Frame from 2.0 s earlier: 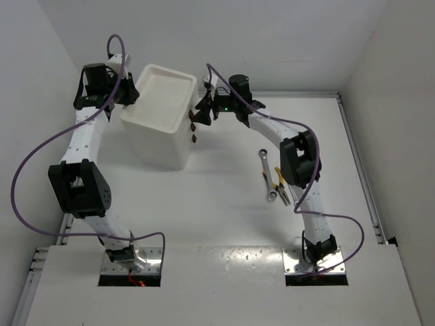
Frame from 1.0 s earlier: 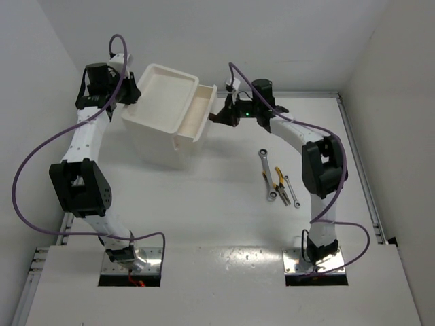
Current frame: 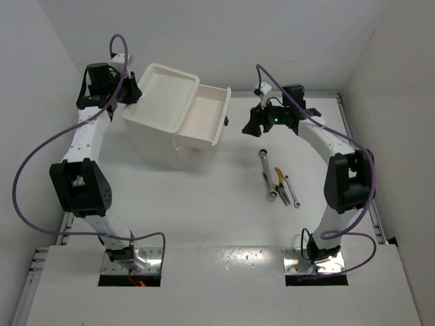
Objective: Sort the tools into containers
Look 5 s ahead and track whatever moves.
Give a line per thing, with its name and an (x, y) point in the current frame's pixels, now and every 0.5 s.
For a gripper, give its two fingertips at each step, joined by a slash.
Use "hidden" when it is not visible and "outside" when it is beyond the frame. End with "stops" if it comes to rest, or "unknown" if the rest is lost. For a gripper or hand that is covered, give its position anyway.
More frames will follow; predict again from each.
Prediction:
yellow-handled pliers: (277, 185) (277, 185) (277, 185) (277, 185) (278, 185) (278, 184) (277, 179) (277, 179) (269, 171) (228, 106) (213, 98)
robot's left gripper: (139, 94)/(143, 94) (139, 95)/(145, 96) (139, 96)/(149, 97) (139, 96)/(149, 97) (139, 96)/(150, 97) (139, 95)/(154, 96) (131, 84)/(151, 86) (127, 81)/(149, 83) (128, 84)/(150, 85) stops
robot's right gripper: (244, 130)/(250, 123) (279, 173)/(286, 170) (285, 183)/(294, 179) (278, 172)/(287, 169) (280, 174)/(280, 174) (280, 174)/(280, 174) (284, 163)/(284, 163) (277, 164)/(277, 164) (278, 173)/(278, 173) (236, 95)/(236, 95) (222, 91)/(222, 92)

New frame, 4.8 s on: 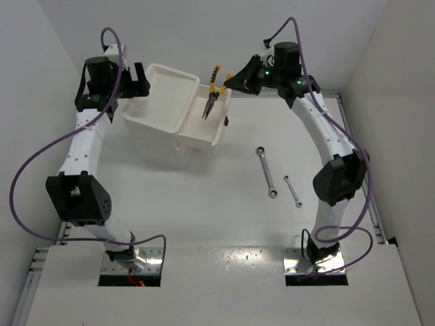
white drawer with brown handle: (201, 117) (201, 117) (201, 117) (201, 117) (205, 114) (204, 113) (195, 112) (191, 110) (174, 109) (168, 109) (170, 109)
yellow-handled pliers: (215, 92) (211, 106) (211, 115) (211, 115) (214, 113) (213, 112) (204, 112) (201, 111) hidden hidden hidden
robot's left gripper: (125, 84)/(149, 84) (126, 86)/(149, 86) (126, 88)/(149, 87) (125, 88)/(146, 89) (139, 95)/(142, 96) (139, 96)/(142, 96) (136, 98)/(140, 98) (135, 98)/(138, 98) (137, 98)/(141, 98) (139, 98)/(142, 99) (140, 98)/(145, 99)
robot's right gripper: (226, 84)/(226, 84) (223, 96)/(223, 96) (212, 95)/(220, 103) (228, 83)/(235, 87) (248, 128)/(248, 128) (229, 122)/(229, 122) (218, 120)/(218, 120) (215, 118)/(215, 118) (205, 108)/(211, 106) (191, 111)/(199, 107) (202, 107)/(215, 102)

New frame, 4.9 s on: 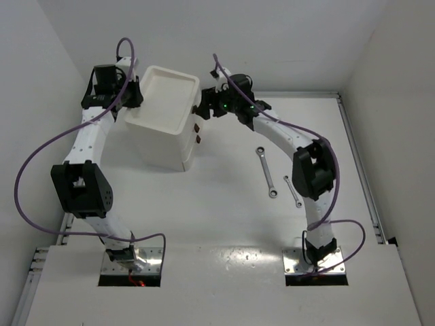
large silver wrench: (266, 172) (266, 172) (266, 172) (266, 172) (266, 172) (262, 174) (252, 160) (229, 108) (193, 87) (178, 82) (171, 91)
robot's left gripper: (140, 98)/(144, 98) (140, 98)/(152, 98) (133, 83)/(156, 81) (104, 61)/(132, 59) (98, 76)/(126, 73) (95, 80)/(123, 77) (100, 83)/(127, 79) (105, 84)/(131, 80) (110, 89)/(136, 86) (111, 92)/(137, 89) (109, 92)/(134, 89)
robot's right gripper: (197, 111)/(209, 106) (249, 109)/(264, 107) (255, 151)/(269, 150) (263, 169)/(277, 168) (263, 172)/(272, 171) (262, 171)/(263, 171) (253, 161)/(254, 161) (228, 109)/(229, 109) (191, 79)/(191, 79) (176, 82)/(176, 83) (170, 91)/(171, 92)

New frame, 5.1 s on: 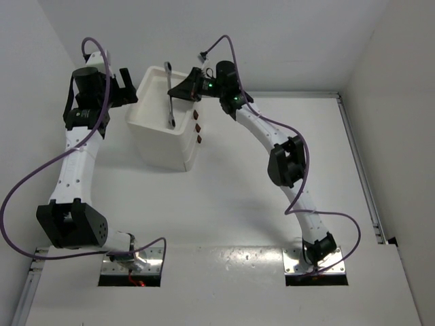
large silver wrench: (170, 94) (168, 101) (167, 105) stops
small silver wrench: hidden hidden hidden (292, 192) (292, 192) (292, 192) (292, 192) (285, 186) (243, 144) (186, 95) (179, 99)
robot's left gripper: (108, 93)/(133, 89) (107, 94)/(133, 91) (107, 94)/(133, 91) (108, 94)/(134, 91) (109, 93)/(135, 91) (107, 93)/(133, 90) (105, 92)/(131, 90) (106, 92)/(132, 90) (107, 92)/(133, 90) (110, 95)/(136, 94) (109, 99)/(135, 98)
robot's right gripper: (170, 93)/(171, 93) (167, 95)/(170, 97) (166, 93)/(171, 95) (271, 111)/(277, 109) (295, 193)/(302, 189) (290, 192)/(298, 190) (290, 192)/(294, 191) (291, 192)/(291, 192) (240, 138)/(240, 137) (185, 89)/(185, 89) (179, 98)/(179, 98)

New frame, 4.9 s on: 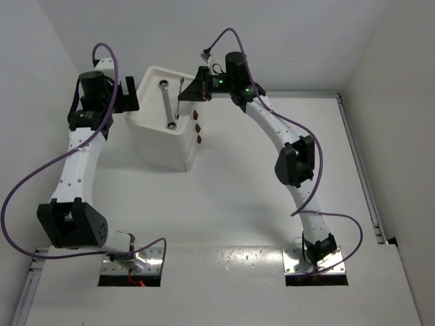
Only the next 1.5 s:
small silver wrench: (179, 98) (177, 106) stops
robot's left gripper: (109, 99)/(135, 98) (108, 99)/(135, 98) (108, 99)/(135, 98) (101, 93)/(127, 91)
robot's right gripper: (179, 98)/(179, 98) (179, 104)/(179, 104) (177, 98)/(180, 99) (237, 64)/(246, 64)

